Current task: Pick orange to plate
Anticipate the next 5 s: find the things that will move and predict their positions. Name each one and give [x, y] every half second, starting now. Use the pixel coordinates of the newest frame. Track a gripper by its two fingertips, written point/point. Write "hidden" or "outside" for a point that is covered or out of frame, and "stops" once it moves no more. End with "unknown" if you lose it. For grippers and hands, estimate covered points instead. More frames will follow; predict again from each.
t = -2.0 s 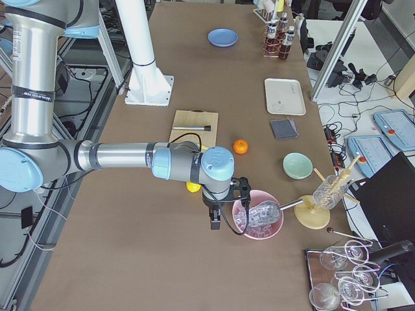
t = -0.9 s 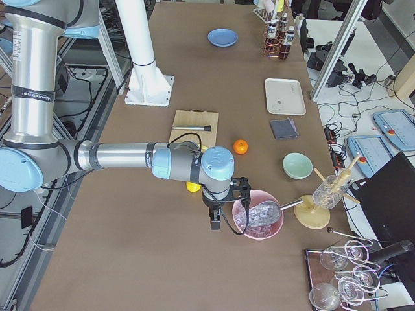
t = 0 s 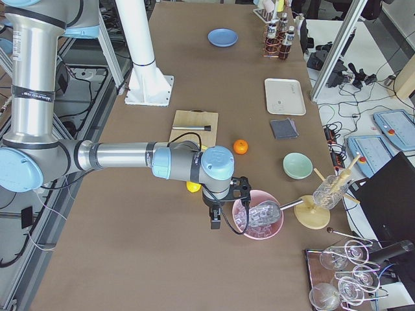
robot's left gripper: outside outside outside outside outside outside [234, 7]/[231, 11] [230, 21]/[227, 25] [228, 27]/[225, 30] [226, 30]/[225, 32] [225, 32]/[225, 32]
robot's right gripper: [213, 200]/[214, 224] [213, 200]/[214, 224] [213, 200]/[214, 224] [213, 200]/[214, 224] [216, 196]/[218, 220] [228, 183]/[231, 205] [234, 165]/[235, 185] [235, 160]/[235, 179] stops

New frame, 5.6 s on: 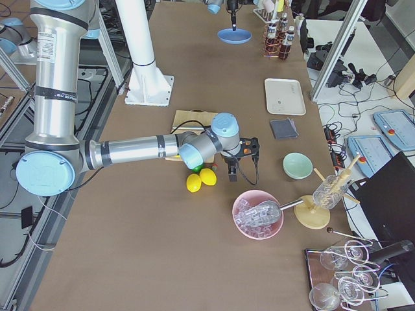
blue plate: [234, 36] [233, 60] [232, 80] [229, 89] [229, 92] stops
orange: [241, 146] [241, 146] [241, 146] hidden hidden [241, 146] [241, 146] [241, 146] [241, 146] [241, 146] [242, 137]
robot's left gripper: [234, 32]/[234, 32] [238, 51]/[238, 51] [230, 73]/[230, 73] [228, 80]/[228, 80] [232, 70]/[232, 73] [240, 38]/[239, 43] [249, 4]/[246, 8] outside outside/[237, 1] stops
robot's right gripper: [235, 160]/[235, 179] [235, 160]/[235, 179] [234, 160]/[235, 179] [236, 159]/[237, 177] [240, 156]/[240, 174] [245, 151]/[246, 167] [249, 140]/[249, 156] [248, 135]/[248, 149] [244, 137]/[243, 150] [241, 140]/[241, 154] [243, 140]/[242, 150]

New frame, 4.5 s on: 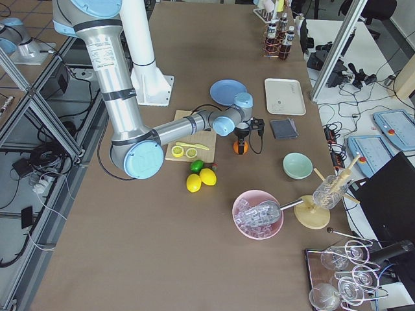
orange: [241, 146] [242, 138] [244, 119] [234, 97] [228, 88] [227, 90] stops
robot's right gripper: [241, 140]/[241, 153] [243, 140]/[242, 151] [245, 115]/[243, 124] [237, 90]/[232, 98] [230, 85]/[225, 91] [229, 88]/[224, 95] [233, 86]/[228, 94] [251, 91]/[247, 102] [257, 125]/[258, 139] [244, 166]/[249, 185] [231, 191]/[234, 212]

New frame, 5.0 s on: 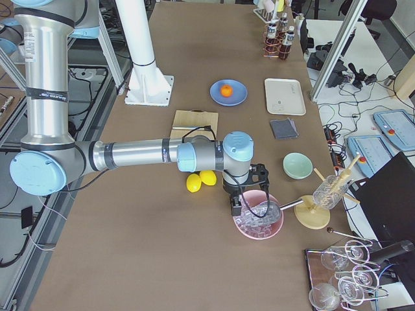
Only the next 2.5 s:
robot's right gripper: [230, 191]/[234, 213] [225, 197]/[227, 219] [224, 198]/[226, 221] [222, 201]/[223, 224] [219, 203]/[220, 225] [218, 203]/[219, 225]

